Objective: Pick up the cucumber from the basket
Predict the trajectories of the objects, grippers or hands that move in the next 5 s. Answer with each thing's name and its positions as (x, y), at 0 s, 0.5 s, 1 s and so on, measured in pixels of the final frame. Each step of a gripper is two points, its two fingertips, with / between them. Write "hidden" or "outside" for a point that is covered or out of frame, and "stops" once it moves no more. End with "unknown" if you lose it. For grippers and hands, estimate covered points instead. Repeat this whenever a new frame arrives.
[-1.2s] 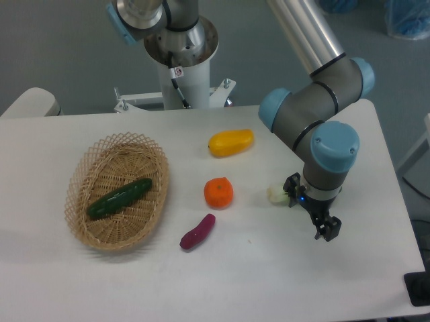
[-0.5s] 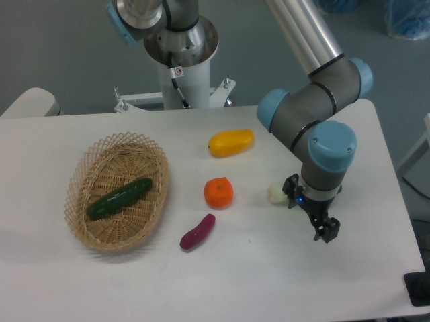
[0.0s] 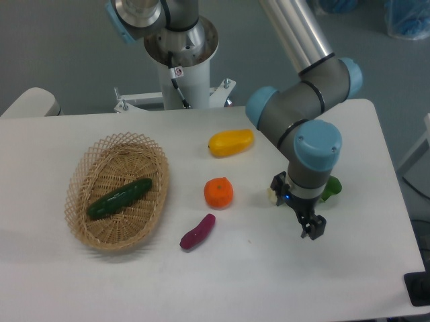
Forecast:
dark green cucumber: (120, 199) (120, 199) (120, 199) (120, 199) (120, 199) (119, 198) (117, 198) (120, 199) (140, 202) (170, 207) (225, 216)
gripper: (304, 235)/(281, 205) (273, 224)/(251, 194) (214, 217)/(193, 188) (159, 196)/(139, 169) (133, 204)/(114, 179) (128, 205)/(109, 180) (125, 202)/(114, 189) (121, 201)/(115, 195) (133, 198)/(127, 192) (179, 210)/(172, 204) (241, 222)/(234, 215)

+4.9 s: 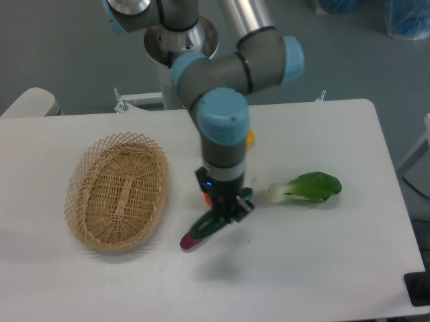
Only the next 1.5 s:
dark green cucumber: (220, 214) (243, 221) (265, 228) (287, 235)
gripper: (233, 217)/(226, 210) (267, 235)/(259, 228) (291, 238)/(283, 230) (294, 239)/(286, 231)

